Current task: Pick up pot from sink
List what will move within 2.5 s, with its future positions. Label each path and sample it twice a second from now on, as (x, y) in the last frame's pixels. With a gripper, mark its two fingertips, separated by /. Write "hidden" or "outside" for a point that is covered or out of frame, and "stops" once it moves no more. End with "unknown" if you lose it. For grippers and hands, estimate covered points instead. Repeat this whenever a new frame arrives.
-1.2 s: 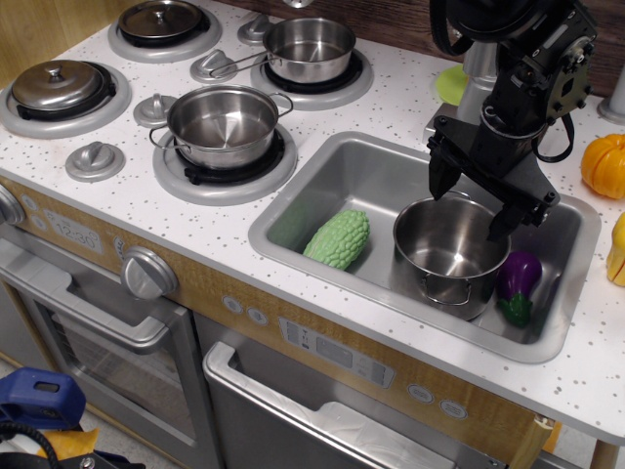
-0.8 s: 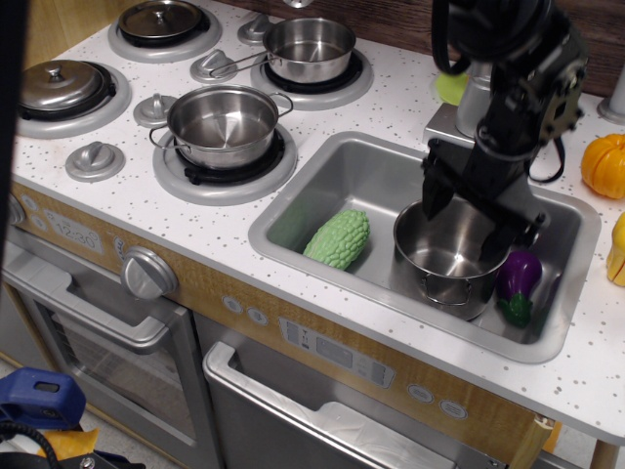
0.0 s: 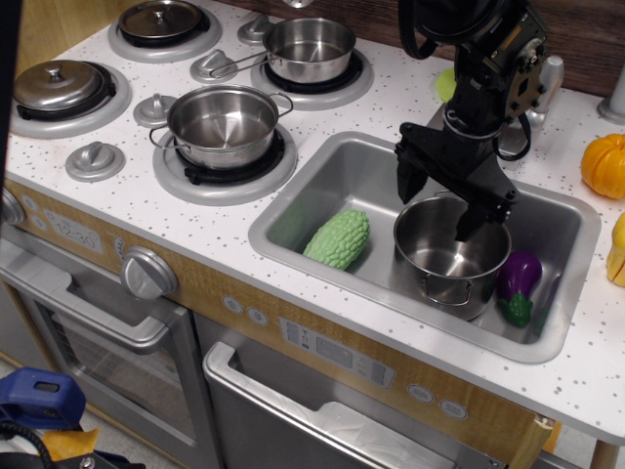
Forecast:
black robot gripper: (404, 203)/(458, 241) (380, 205)/(433, 238) (379, 206)/(431, 238) (379, 204)/(431, 234) (374, 217)/(424, 246) (369, 232)/(417, 258)

